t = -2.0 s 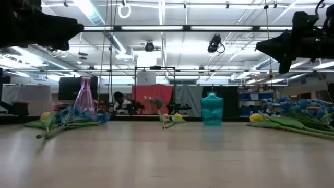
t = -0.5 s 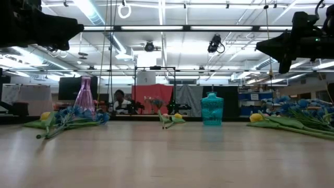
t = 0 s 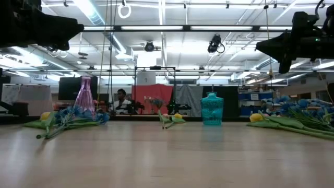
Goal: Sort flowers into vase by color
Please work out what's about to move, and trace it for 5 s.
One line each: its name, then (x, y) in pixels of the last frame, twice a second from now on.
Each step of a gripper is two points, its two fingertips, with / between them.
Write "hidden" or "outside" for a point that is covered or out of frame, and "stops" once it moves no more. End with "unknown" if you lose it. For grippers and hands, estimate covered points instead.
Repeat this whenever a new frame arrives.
robot's left gripper: (83, 28)/(76, 23) (80, 14)/(73, 4) outside outside (110, 11)/(108, 0) (157, 37)/(161, 30) (164, 90)/(171, 88) (163, 109)/(170, 109) (160, 109)/(168, 110) (160, 112)/(170, 111) (155, 119)/(166, 120)
robot's right gripper: (256, 45)/(256, 48) (256, 45)/(256, 48) (256, 45)/(256, 48) (268, 14)/(267, 18) (268, 13)/(267, 18) (268, 12)/(266, 17) (257, 22)/(256, 25) (245, 33)/(244, 36) (244, 22)/(242, 25) (243, 12)/(241, 14) (232, 20)/(231, 22)

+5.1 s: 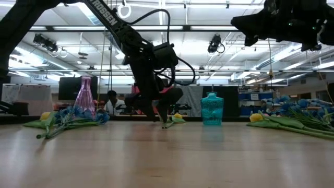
pink tulip: (164, 119) (161, 121) (163, 104) (207, 54) (204, 42) (185, 32) (147, 28) (124, 28) (115, 25) (105, 17) (104, 13)
yellow tulip: (176, 120) (176, 120) (184, 121) stops
robot's left gripper: (156, 120)/(166, 121) (157, 123)/(161, 123) (165, 102)/(166, 102) (204, 57)/(204, 57) (206, 39)/(207, 39) (186, 30)/(186, 29) (149, 25)/(149, 25) (123, 27)/(124, 27) (117, 21)/(117, 21) (104, 12)/(105, 12) (130, 5)/(130, 4)
robot's right gripper: (231, 20)/(230, 22) (231, 21)/(229, 23) (230, 26)/(229, 28) (237, 27)/(236, 29) (238, 27)/(237, 29) (237, 27)/(237, 29) (234, 27)/(233, 29) (231, 28)/(230, 29) (229, 26)/(228, 27) stops

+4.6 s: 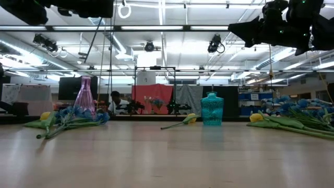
pink tulip: (103, 15) (105, 13) (104, 16) (99, 21) (98, 22) (99, 32) (99, 41) (99, 50) (98, 56) stops
robot's left gripper: (105, 12)/(106, 12) (127, 4)/(128, 4) (106, 13)/(106, 12) (102, 20)/(102, 20) (100, 18)/(100, 18) (99, 23)/(99, 23) (101, 41)/(101, 41) (100, 52)/(100, 52) (99, 56)/(100, 56) (100, 59)/(105, 59) (95, 59)/(102, 58)

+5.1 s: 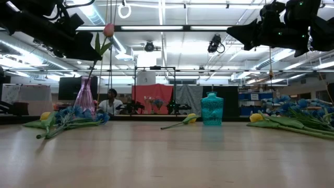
yellow tulip: (183, 122) (183, 122) (183, 122) (183, 122) (183, 122) (183, 122) (181, 122) (176, 122) (178, 96) (197, 62) (217, 36)
robot's left gripper: (94, 59)/(102, 58) (84, 61)/(94, 58) (69, 78)/(81, 73) (105, 78)/(116, 64) (136, 105)/(148, 97) (164, 108)/(176, 104) (175, 118)/(186, 118) (175, 122)/(180, 123) (173, 98)/(174, 98) (212, 43)/(212, 43) (219, 30)/(220, 30)
robot's right gripper: (227, 30)/(226, 31) (227, 33)/(227, 34) (229, 39)/(229, 40) (229, 39)/(229, 40) (229, 39)/(229, 40) (229, 38)/(229, 39) (229, 38)/(229, 39) (230, 38)/(229, 39) (232, 38)/(231, 40) (238, 39)/(237, 41) (238, 38)/(238, 40)

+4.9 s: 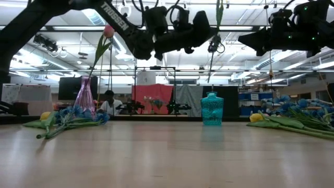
yellow tulip: (216, 34) (219, 42) (222, 52) (225, 66) stops
robot's left gripper: (219, 29)/(219, 28) (220, 35)/(220, 35) (225, 51)/(225, 51) (226, 65)/(228, 64) (223, 69)/(228, 67) (196, 69)/(202, 66) (98, 84)/(112, 82) (83, 84)/(97, 85) (120, 93)/(136, 88) (95, 98)/(108, 97) (119, 104)/(130, 101)

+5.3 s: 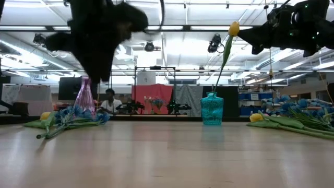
blue flower bunch: (77, 119) (77, 119) (77, 119) (77, 119) (77, 119) (77, 119) (79, 120) (91, 116) (140, 92) (165, 52) (152, 3)
yellow tulip: (45, 123) (45, 123) (45, 123) (45, 123) (45, 123) (45, 123) (38, 124) (32, 125) stops
robot's left gripper: (99, 84)/(106, 82) (91, 77)/(98, 76) (85, 93)/(92, 91) (85, 105)/(101, 100) (55, 111)/(74, 109) (57, 123)/(74, 122) (55, 132)/(71, 133) (65, 131)/(67, 131) (130, 95)/(131, 95) (150, 55)/(151, 55) (142, 10)/(142, 9)

